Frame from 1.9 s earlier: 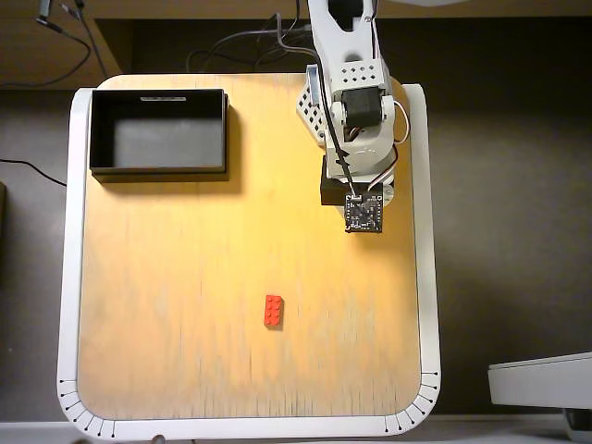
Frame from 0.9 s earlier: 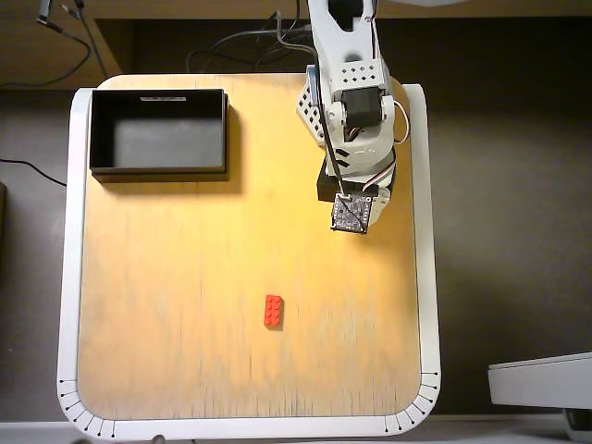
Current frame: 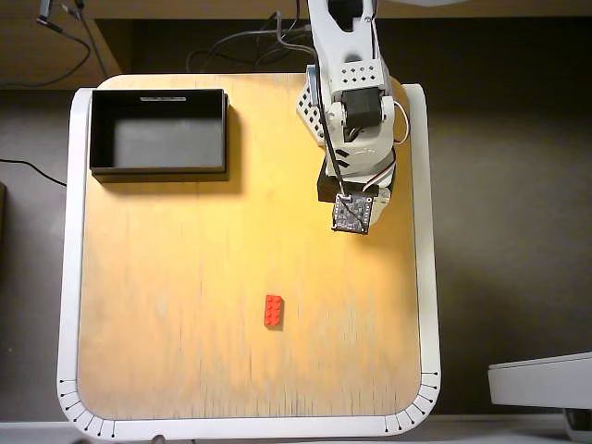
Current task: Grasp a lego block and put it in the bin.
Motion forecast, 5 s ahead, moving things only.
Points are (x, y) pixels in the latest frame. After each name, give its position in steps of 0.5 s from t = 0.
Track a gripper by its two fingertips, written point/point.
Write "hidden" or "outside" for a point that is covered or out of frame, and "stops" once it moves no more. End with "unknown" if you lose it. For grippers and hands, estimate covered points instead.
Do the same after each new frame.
gripper: (386, 329)/(385, 329) (364, 333)/(364, 333) (281, 344)/(281, 344) (214, 404)/(215, 402) (192, 429)/(199, 417) (182, 442)/(194, 425) outside/(193, 431) outside/(201, 438) outside/(198, 442) outside/(199, 442) outside

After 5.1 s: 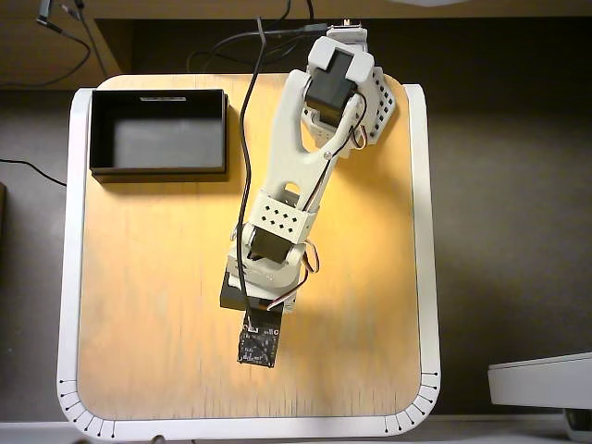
red lego block: hidden hidden (210, 228) (180, 140) (165, 114) (150, 126) (156, 143) (162, 156) stops
gripper: outside (166, 433)/(169, 427) (78, 310)/(81, 308) outside outside outside outside outside outside outside (263, 290)/(262, 290)

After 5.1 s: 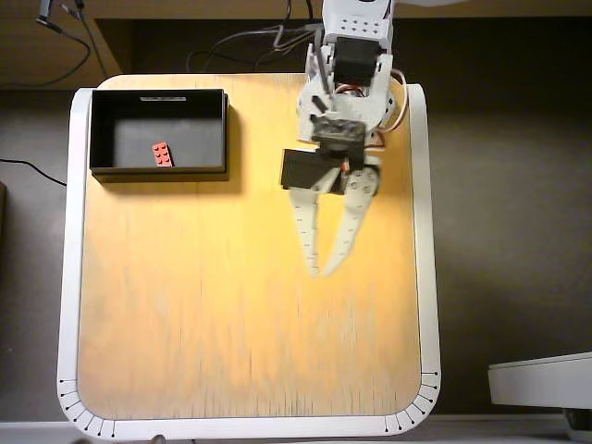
gripper: (318, 283)/(317, 283) (386, 289)/(386, 290) (375, 323)/(375, 324) (371, 332)/(371, 332) (368, 330)/(368, 330) (375, 330)/(375, 330) stops

